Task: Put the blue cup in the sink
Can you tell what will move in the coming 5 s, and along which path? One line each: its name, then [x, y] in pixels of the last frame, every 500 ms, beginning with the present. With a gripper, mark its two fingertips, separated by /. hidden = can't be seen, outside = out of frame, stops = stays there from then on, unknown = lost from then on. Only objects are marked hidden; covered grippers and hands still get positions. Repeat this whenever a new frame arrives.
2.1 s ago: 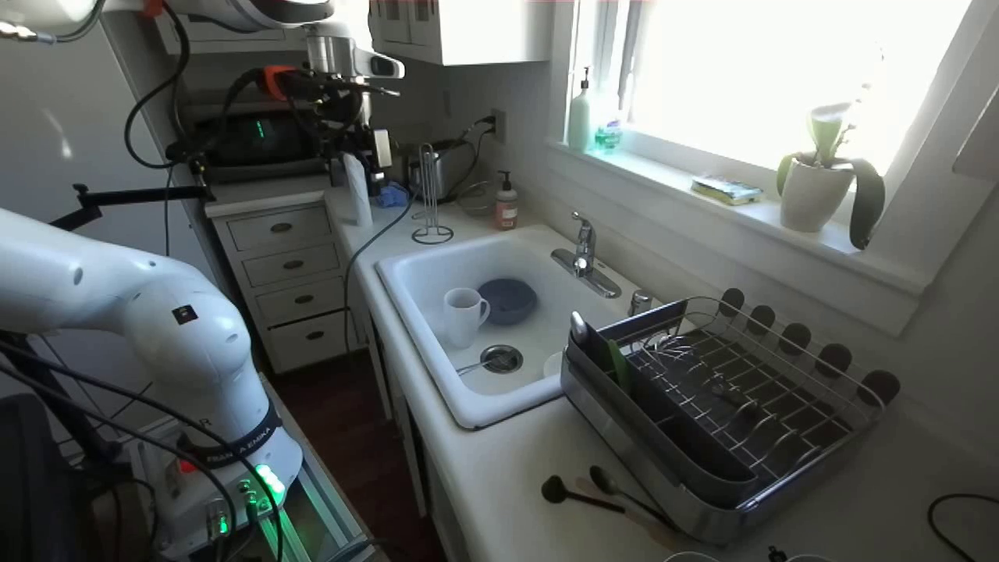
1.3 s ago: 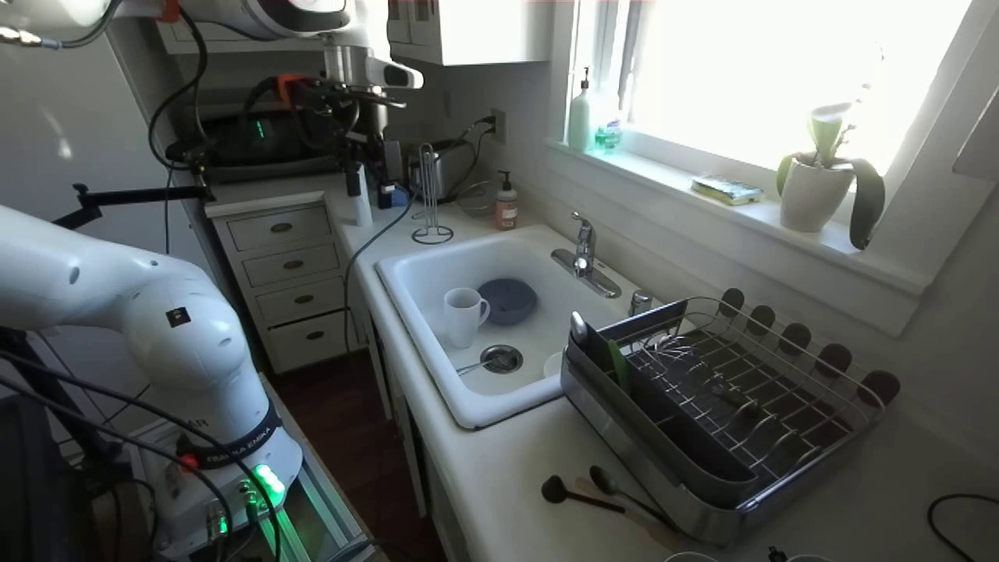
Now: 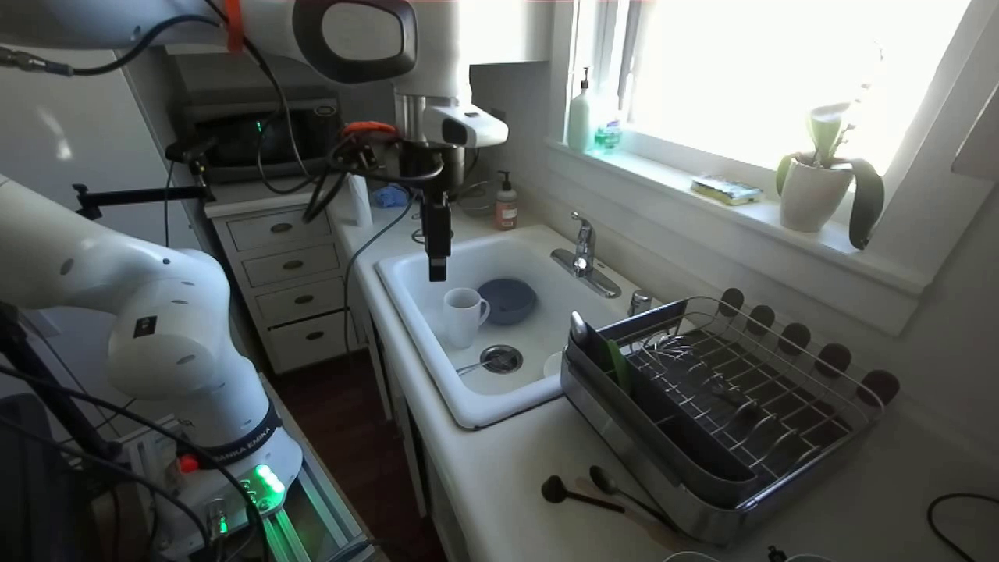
gripper: [440, 280]/[436, 254] [440, 280]/[436, 254] [440, 280]/[436, 254] [440, 280]/[436, 254] [440, 280]/[436, 254] [454, 288]/[450, 260] [532, 362]/[523, 318] [609, 443]/[581, 383] [635, 502]/[600, 426] [639, 507]/[603, 431] [647, 551]/[606, 467]

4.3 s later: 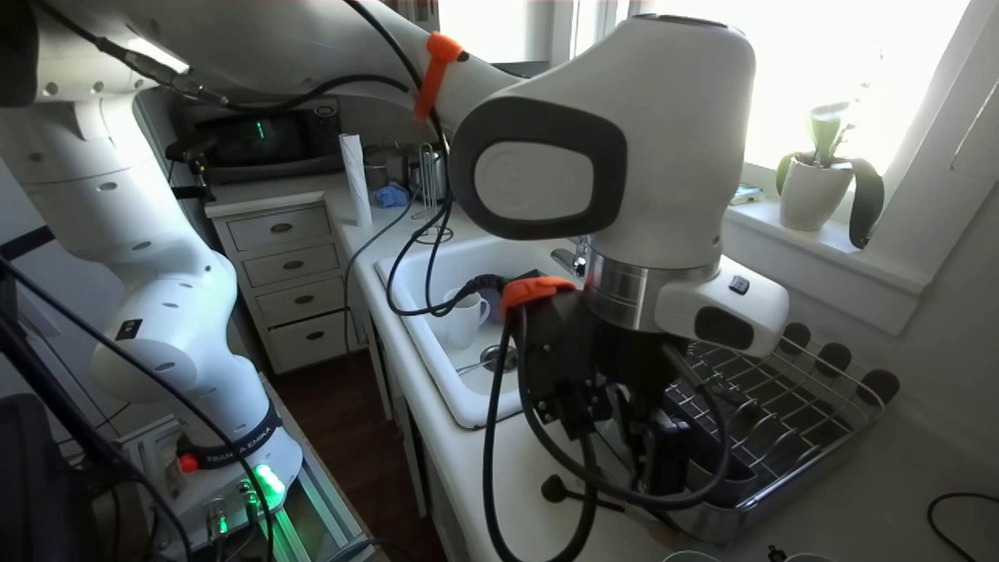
light blue cup: [690, 557] [690, 557] hidden hidden hidden hidden [571, 417] [514, 345] [475, 302] [462, 295] [452, 279]
gripper: [638, 500]/[602, 425] [643, 537]/[604, 455] outside/[626, 497] outside/[658, 533] outside [638, 549]/[636, 545] [561, 394]/[559, 392] [493, 301]/[491, 300] [438, 266]/[436, 266] [430, 268]/[428, 267] [429, 263]/[427, 263]

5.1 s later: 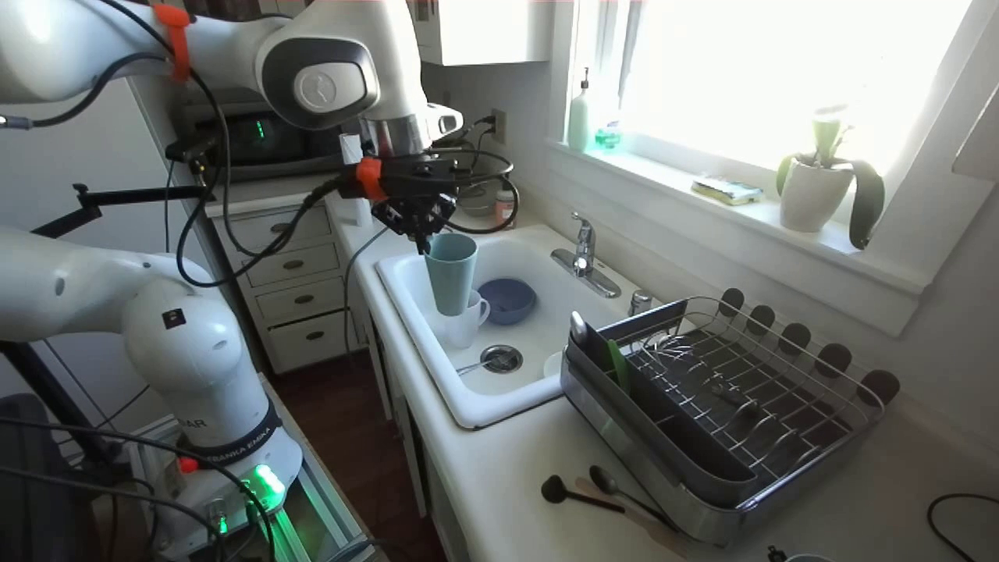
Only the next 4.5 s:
light blue cup: [451, 272] [466, 270] [478, 308] [481, 316] [477, 321] [483, 330] [491, 339] [499, 347] [508, 337] [498, 339]
gripper: [428, 253]/[426, 253] [446, 252]/[445, 252] [460, 289]/[458, 289] [463, 297]/[462, 297] [460, 300]/[459, 300] [475, 315]/[473, 315] [484, 329]/[481, 328] [496, 325]/[481, 319] [503, 315]/[476, 303] [502, 313]/[475, 301]

